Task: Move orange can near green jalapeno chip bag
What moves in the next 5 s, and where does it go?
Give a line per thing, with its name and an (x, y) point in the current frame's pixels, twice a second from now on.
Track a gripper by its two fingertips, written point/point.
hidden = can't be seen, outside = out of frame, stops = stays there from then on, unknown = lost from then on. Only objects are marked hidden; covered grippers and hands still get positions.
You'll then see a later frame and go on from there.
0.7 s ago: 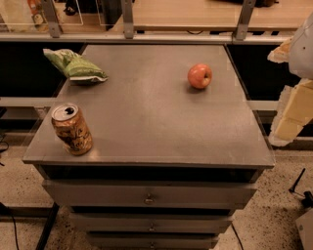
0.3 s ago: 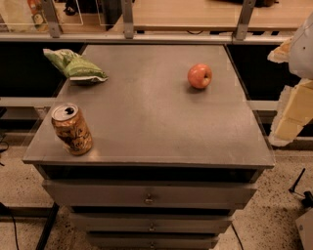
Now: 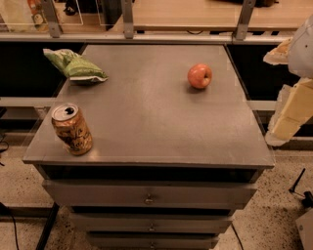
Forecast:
robot gripper: (272, 141)/(266, 59) (249, 133)/(245, 60) (217, 120)/(217, 48) (193, 109)/(197, 36) (191, 109)/(198, 35) (156, 113)/(168, 40) (132, 119)/(145, 51) (116, 128)/(129, 65) (104, 139)/(116, 79) (92, 149)/(102, 88) (79, 152)/(90, 91)

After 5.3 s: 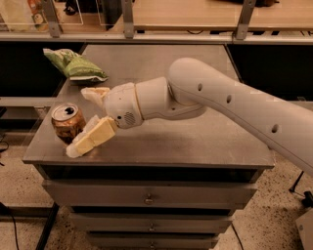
orange soda can: (72, 129) (73, 130) (74, 130) (72, 131) (68, 122) (64, 108) (67, 93) (74, 87) (80, 82) (82, 82) (84, 82)
robot gripper: (71, 152)/(83, 92) (66, 142)/(75, 99) (61, 132)/(67, 106) (58, 133)/(66, 108) (55, 124)/(63, 99) (51, 110)/(59, 85) (53, 94)/(63, 72) (61, 86)/(70, 66) (67, 80)/(76, 62) (68, 82)/(80, 59) (69, 84)/(84, 56)

